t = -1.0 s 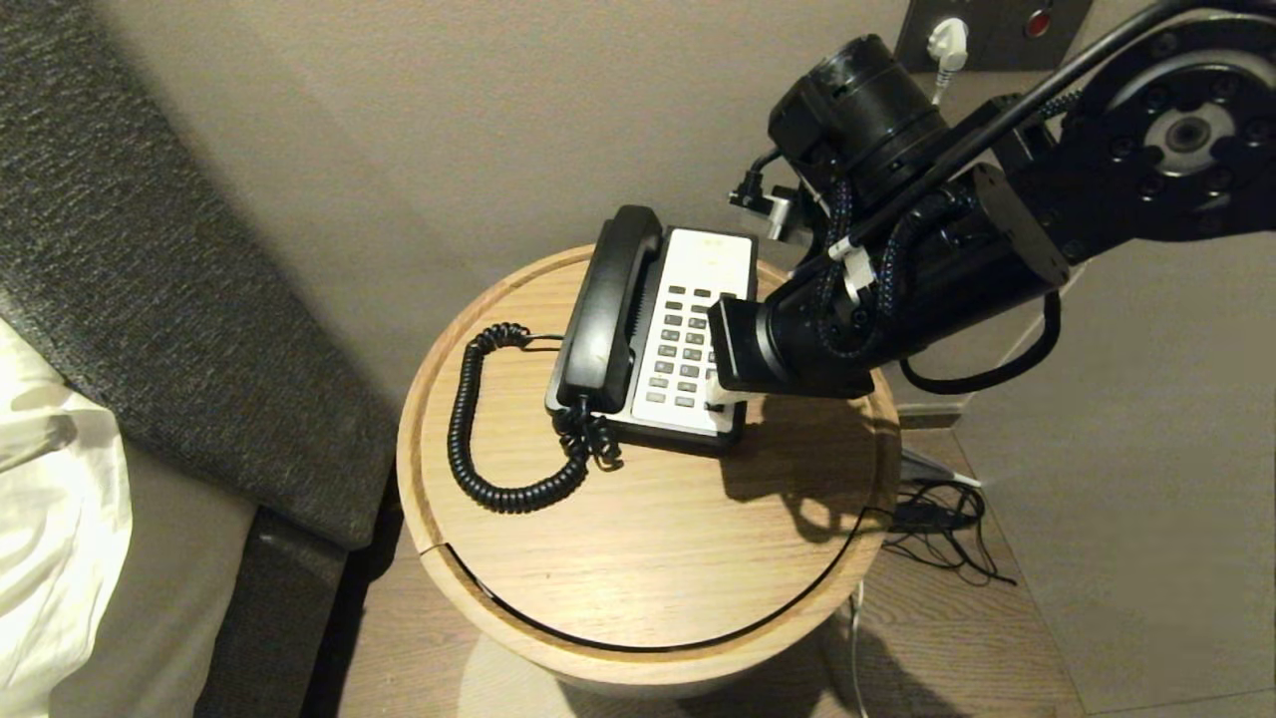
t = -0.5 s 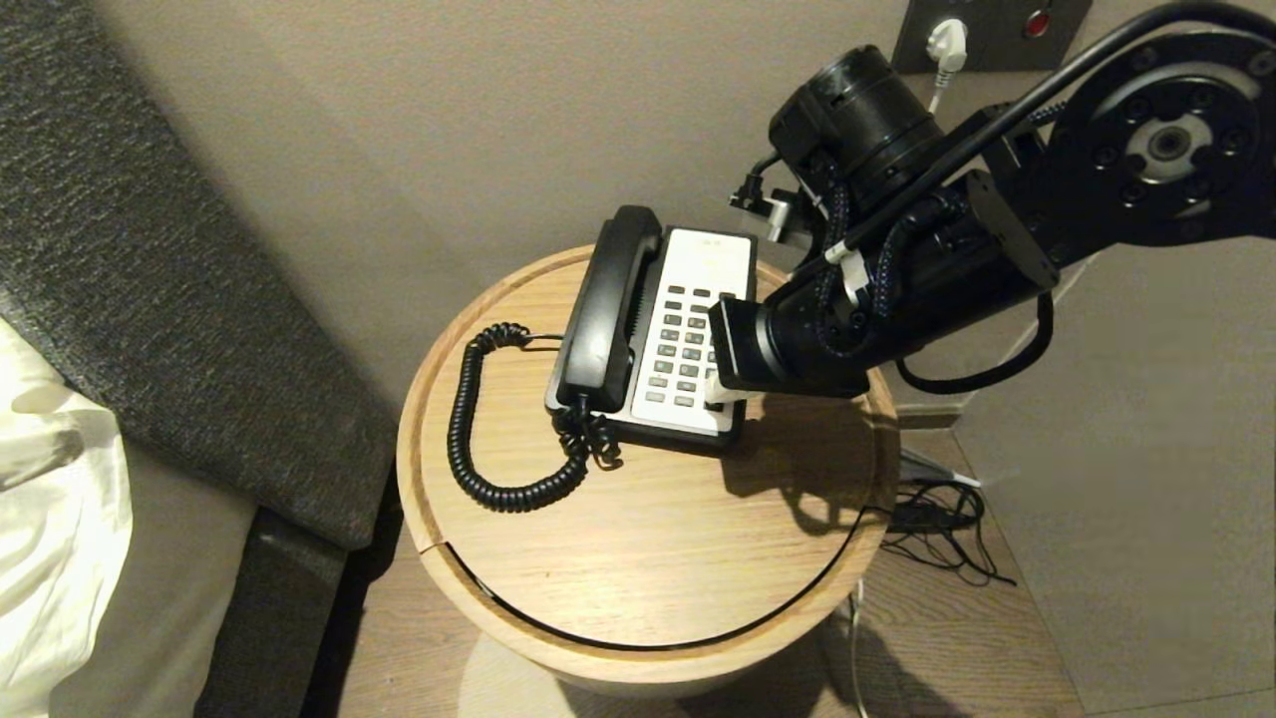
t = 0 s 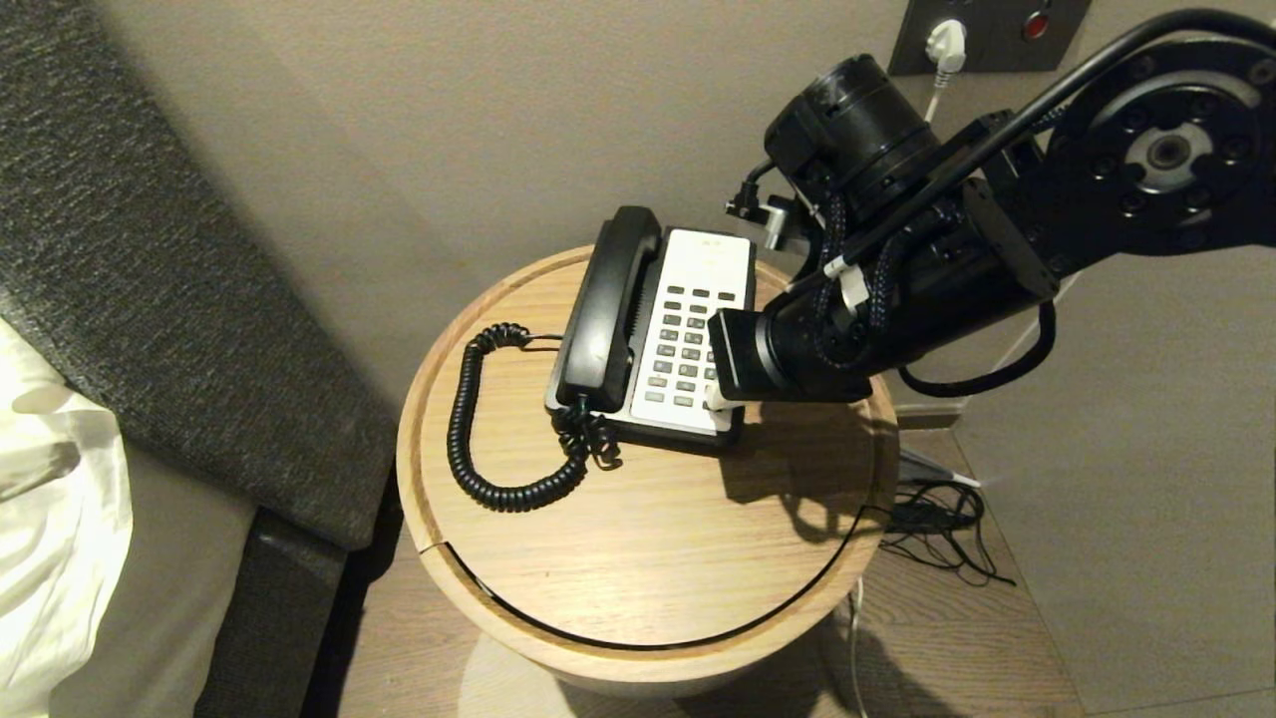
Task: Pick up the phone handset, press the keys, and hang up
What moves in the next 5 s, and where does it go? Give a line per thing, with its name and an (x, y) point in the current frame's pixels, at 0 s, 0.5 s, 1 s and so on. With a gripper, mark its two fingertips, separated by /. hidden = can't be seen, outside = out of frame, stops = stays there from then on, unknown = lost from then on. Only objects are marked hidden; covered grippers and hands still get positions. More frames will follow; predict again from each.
robot's left gripper: (50, 445)/(55, 445) (43, 452)/(48, 453) (16, 458)/(21, 458) outside outside outside outside outside outside stops
robot's right gripper: (724, 400)/(726, 400) (739, 367)/(742, 367) (841, 320)/(843, 320) (1250, 382)/(1252, 384) outside outside outside outside outside stops

